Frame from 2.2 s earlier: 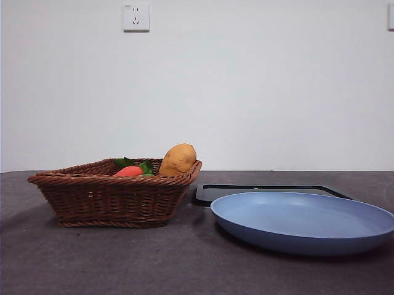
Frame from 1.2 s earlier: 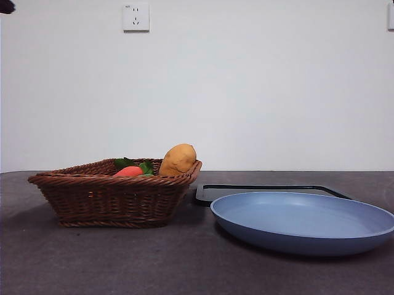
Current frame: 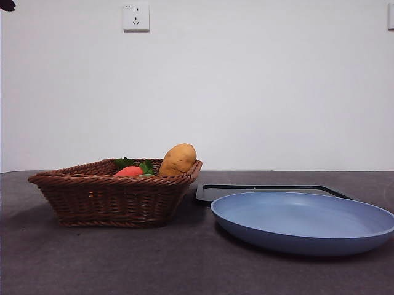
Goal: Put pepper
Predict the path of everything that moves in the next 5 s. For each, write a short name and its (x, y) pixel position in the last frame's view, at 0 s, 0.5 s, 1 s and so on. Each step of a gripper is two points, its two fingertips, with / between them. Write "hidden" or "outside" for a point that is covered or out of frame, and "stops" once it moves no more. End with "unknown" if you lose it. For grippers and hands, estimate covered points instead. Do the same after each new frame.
blue plate: (303, 223) (303, 223) (301, 223) (295, 194) (309, 97) (316, 63) (316, 62) (316, 62) (310, 84) (278, 128) (264, 131)
green pepper: (142, 182) (142, 182) (142, 182) (142, 182) (142, 182) (142, 182) (142, 182) hidden (135, 114) (208, 64) (255, 105)
left gripper: (13, 10)/(15, 6) (15, 9)/(17, 4) (16, 9)/(18, 4) (35, 26)/(43, 19) (91, 103)/(121, 92) (131, 166)/(161, 166) (137, 181)/(161, 179) (130, 182)/(151, 182) (129, 117)/(153, 118) (209, 75)/(231, 67) (249, 108)/(278, 106)
right gripper: outside (350, 175)/(386, 186) (347, 212)/(375, 216) (355, 184)/(365, 185) (377, 88)/(385, 92) (390, 54)/(393, 60) (389, 54)/(393, 60) (388, 54)/(393, 60) (380, 76)/(388, 80) (342, 124)/(351, 126) (330, 127)/(338, 129)

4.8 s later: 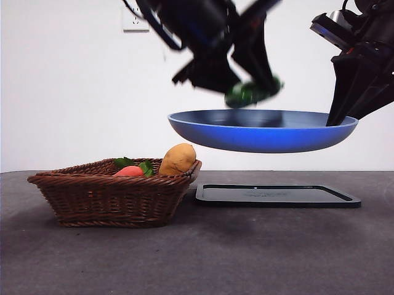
blue plate: (263, 131) (266, 132) (264, 127) (266, 143) (270, 177) (270, 186) stops
green pepper: (254, 92) (256, 120) (259, 116) (265, 136) (271, 171) (271, 180) stops
left gripper: (247, 96)/(275, 93) (251, 121)/(281, 119) (231, 45)/(258, 27) outside outside outside outside outside outside outside outside
right gripper: (328, 127)/(337, 129) (331, 127)/(340, 130) (328, 123)/(337, 126) (320, 141)/(327, 146) (318, 177)/(325, 180) (316, 184)/(331, 194) (346, 51)/(366, 63) outside outside outside outside

